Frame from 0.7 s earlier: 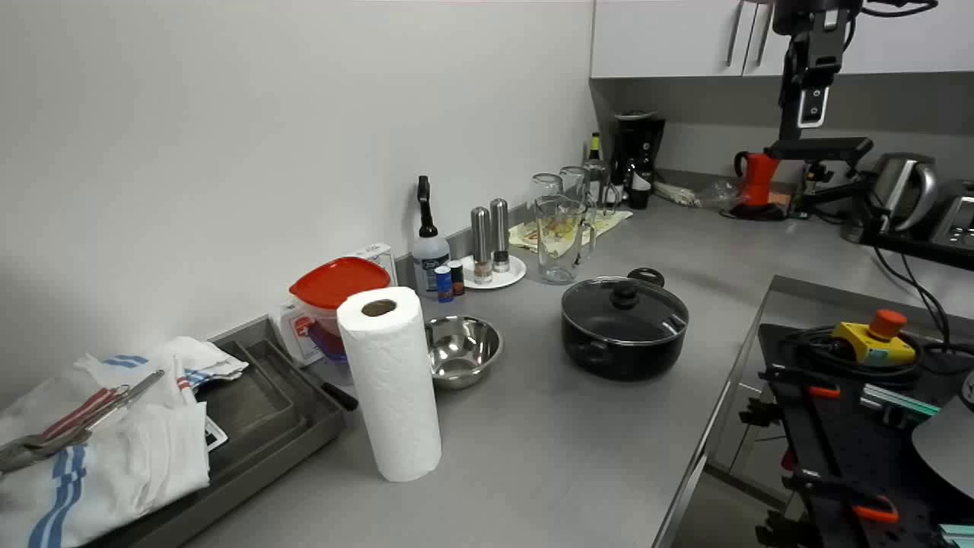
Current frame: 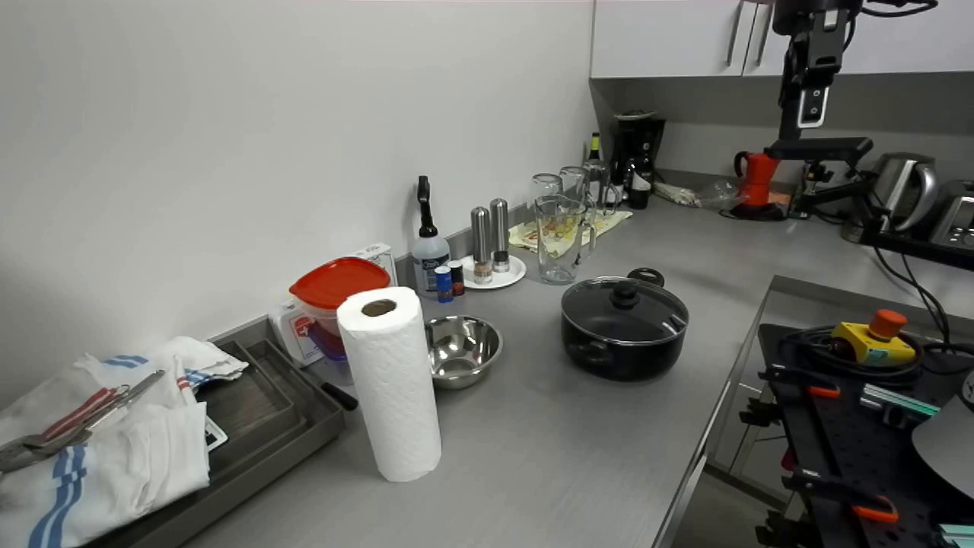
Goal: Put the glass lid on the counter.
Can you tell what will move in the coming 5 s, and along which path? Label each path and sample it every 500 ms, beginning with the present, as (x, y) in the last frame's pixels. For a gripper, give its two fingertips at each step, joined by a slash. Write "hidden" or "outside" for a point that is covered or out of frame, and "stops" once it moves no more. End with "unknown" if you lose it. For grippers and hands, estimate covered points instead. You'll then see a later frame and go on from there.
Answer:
gripper: (787, 140)/(803, 131) (787, 140)/(803, 131) (777, 148)/(791, 141) (723, 178)/(725, 177) (683, 204)/(675, 210) (652, 223)/(639, 232) (643, 235)/(627, 244) (638, 252)/(620, 263) (627, 267)/(607, 281) (628, 275)/(605, 289) (631, 280)/(609, 293)

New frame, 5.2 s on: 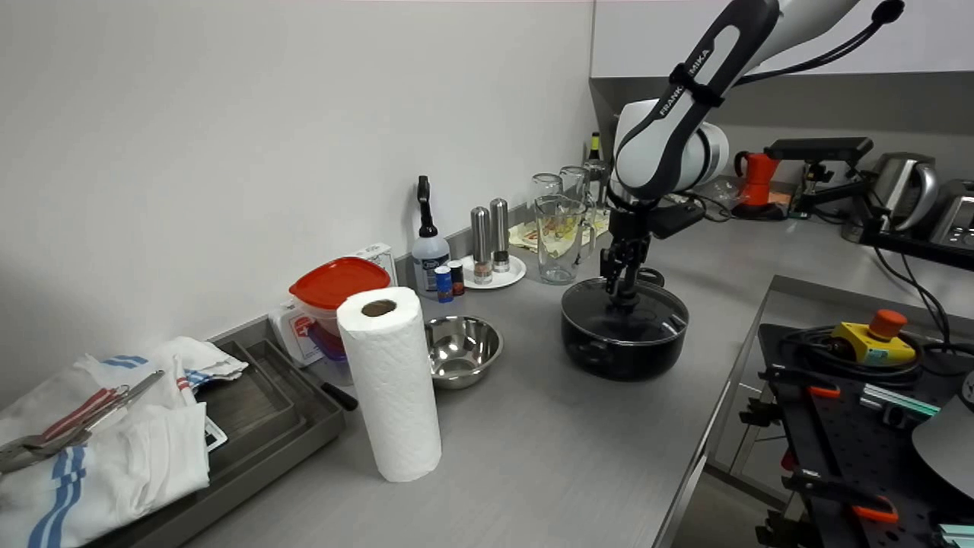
glass lid with black knob: (624, 309) (626, 308) (624, 301) (618, 288) (608, 297) (598, 308) (580, 345) (560, 382) (546, 400) (545, 417) (537, 448)
gripper: (628, 283)/(611, 294) (625, 286)/(613, 293) (623, 278)/(612, 286) (619, 263)/(609, 271) (612, 268)/(603, 277) (590, 278)/(587, 291) (567, 310)/(569, 327) (548, 348)/(554, 368) (527, 368)/(537, 390) (522, 384)/(534, 405) (518, 400)/(532, 421)

